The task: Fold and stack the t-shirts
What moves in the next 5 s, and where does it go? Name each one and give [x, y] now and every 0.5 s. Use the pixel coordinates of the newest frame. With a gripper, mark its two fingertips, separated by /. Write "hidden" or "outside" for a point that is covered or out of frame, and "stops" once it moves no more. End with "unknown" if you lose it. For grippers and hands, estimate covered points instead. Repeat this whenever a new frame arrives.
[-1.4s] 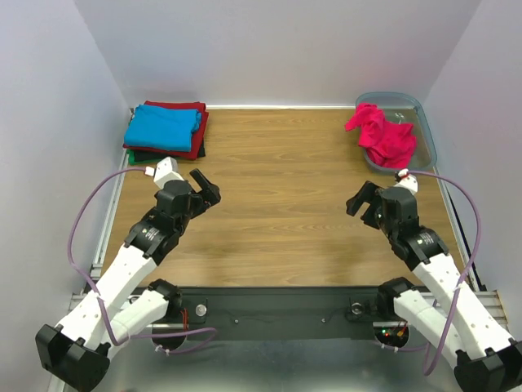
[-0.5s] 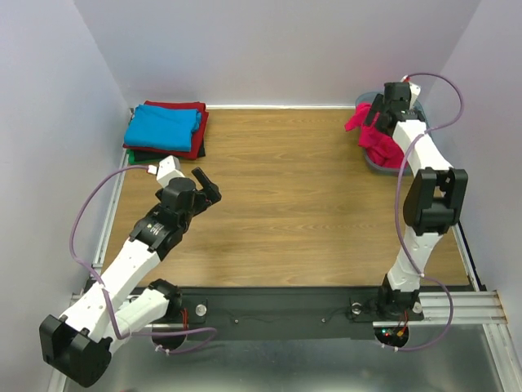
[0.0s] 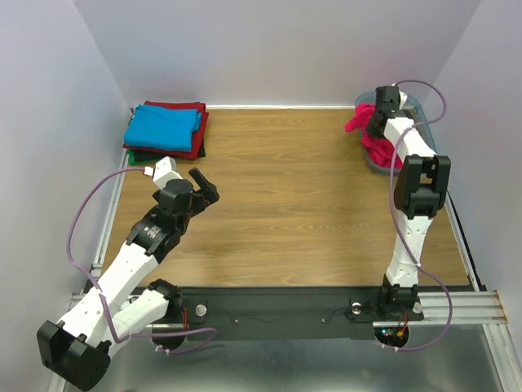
pink t-shirt: [383, 137] [338, 144] [293, 151] [262, 183] [263, 223] [265, 223] [270, 224] [278, 230] stops
robot's left gripper: [188, 200]/[212, 186] [187, 199]/[210, 185] [184, 203]/[206, 187] [180, 208]/[201, 191] [198, 215]/[220, 200] [209, 224]/[232, 212] [224, 199]/[247, 189] [219, 217]/[242, 207] [228, 188]/[253, 180] [235, 185]/[256, 181] [243, 179]/[243, 179]
robot's right gripper: [374, 133]/[374, 133] [407, 64]/[407, 64] [323, 33]/[323, 33] [320, 100]/[321, 100] [350, 187]/[374, 200] [306, 204]/[330, 207] [317, 210]/[340, 218] [334, 224]/[356, 236] [337, 198]/[363, 209] [339, 193]/[360, 203] [350, 194]/[350, 194]

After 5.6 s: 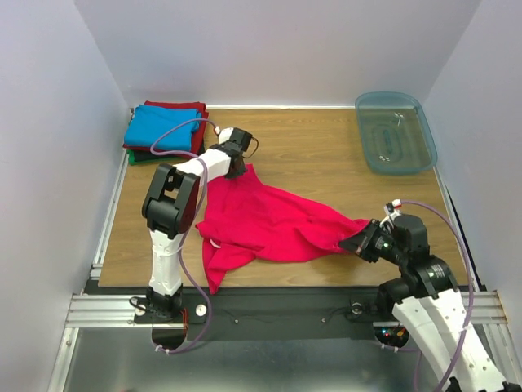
pink t-shirt: [263, 223] [263, 203] [268, 193] [268, 191] [275, 187] [283, 183] [284, 195] [267, 223] [278, 225] [278, 236] [277, 238]
robot's left gripper: [235, 174]/[235, 174] [242, 144]/[242, 144] [219, 146]/[243, 140] [196, 214]/[219, 204] [209, 214]/[210, 214] [206, 183]/[206, 183] [147, 123]/[147, 123] [47, 150]/[47, 150] [179, 100]/[180, 99] [204, 144]/[229, 136] [200, 181]/[226, 171]
robot's right gripper: [337, 244]/[337, 244] [371, 240]/[371, 240] [379, 228]/[379, 228] [379, 223]/[379, 223] [379, 223]/[379, 223] [388, 206]/[388, 206] [462, 132]/[462, 132] outside [414, 129]/[414, 129] [357, 148]/[382, 161] [348, 171]/[373, 183]

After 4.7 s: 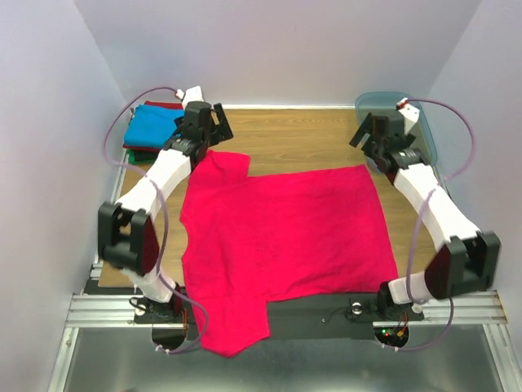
pink t-shirt: [277, 238] [277, 238] [277, 238] [279, 220] [280, 202] [281, 199] stops
robot's left gripper: [201, 137]/[227, 129] [202, 199]/[226, 189] [203, 184]/[226, 173] [210, 158]/[232, 151] [212, 138]/[234, 133] [202, 140]/[229, 130] [210, 265]/[236, 256] [228, 293]/[253, 286] [245, 287]/[245, 287] [240, 281]/[240, 281] [237, 265]/[237, 265]
robot's right gripper: [359, 139]/[385, 153] [340, 190]/[364, 201] [333, 178]/[356, 187] [330, 163]/[353, 170] [331, 144]/[353, 151] [337, 125]/[361, 131] [343, 182]/[366, 193] [347, 188]/[370, 201] [350, 205]/[372, 219] [361, 214]/[381, 234] [359, 232]/[376, 254]

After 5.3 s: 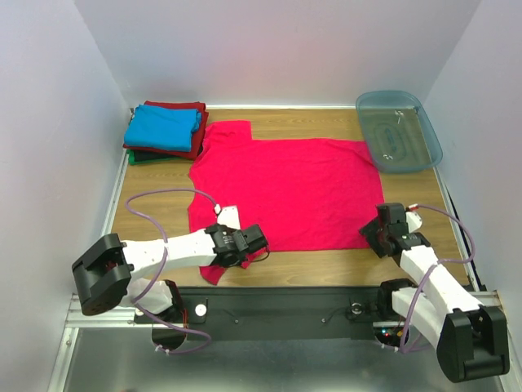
pink t-shirt: [281, 196] [283, 191] [282, 182] [282, 175] [282, 175] [282, 175] [282, 175] [282, 175] [282, 175] [286, 185] [291, 213]
robot's left gripper: [234, 257]/[234, 257] [234, 236]/[234, 236] [234, 201]/[234, 201] [229, 177]/[229, 177] [216, 165]/[236, 160] [218, 188]/[239, 183] [224, 167]/[243, 161] [213, 136]/[232, 130] [224, 182]/[244, 176] [228, 207]/[247, 199] [233, 244]/[253, 234]
robot's right gripper: [362, 232]/[371, 244] [367, 232]/[367, 232] [368, 210]/[368, 210] [365, 189]/[365, 189] [358, 173]/[377, 187] [333, 191]/[356, 201] [333, 194]/[356, 204] [335, 193]/[359, 204] [331, 183]/[355, 191] [332, 202]/[354, 213] [347, 223]/[365, 242]

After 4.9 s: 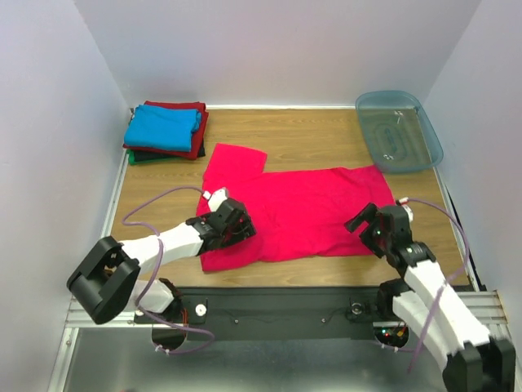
pink t-shirt: [290, 212] [291, 219] [290, 220] [290, 220] [290, 220] [290, 220] [290, 220] [290, 220] [291, 221] [292, 226] [293, 231]
robot's left gripper: [235, 238]/[255, 229] [222, 220]/[247, 207] [213, 153]/[237, 142] [210, 153]/[231, 144] [215, 153]/[221, 151] [219, 156]/[219, 156] [218, 154]/[218, 154] [220, 159]/[220, 159] [221, 158]/[221, 158] [219, 183]/[219, 183] [219, 217]/[219, 217]
robot's right gripper: [345, 224]/[364, 241] [352, 205]/[373, 223] [344, 183]/[368, 196] [345, 179]/[369, 191] [347, 179]/[372, 191] [346, 164]/[370, 176] [342, 162]/[362, 173] [350, 171]/[359, 175] [355, 173]/[355, 173] [357, 188]/[357, 188] [367, 200]/[367, 200]

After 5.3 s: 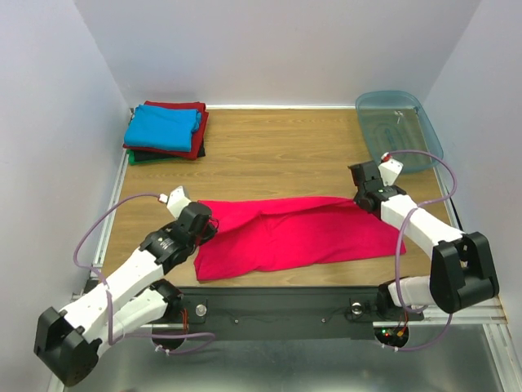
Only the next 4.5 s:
pink t-shirt: [294, 234] [294, 237] [294, 237] [294, 237] [294, 236] [292, 233] [291, 222] [281, 215] [268, 217] [268, 215]
robot's left gripper: [211, 225]/[211, 225] [207, 232]/[207, 232] [200, 250]/[222, 233] [216, 226]/[240, 213] [213, 226]/[236, 213] [210, 223]/[233, 210] [221, 189]/[244, 178] [257, 141]/[278, 131] [277, 132]/[292, 119] [280, 128]/[292, 113]
robot's right gripper: [368, 200]/[368, 200] [371, 209]/[371, 209] [368, 208]/[393, 223] [354, 199]/[380, 208] [389, 207]/[412, 222] [398, 200]/[419, 221] [325, 208]/[348, 216] [290, 238]/[311, 241] [262, 258]/[284, 257] [274, 251]/[297, 251]

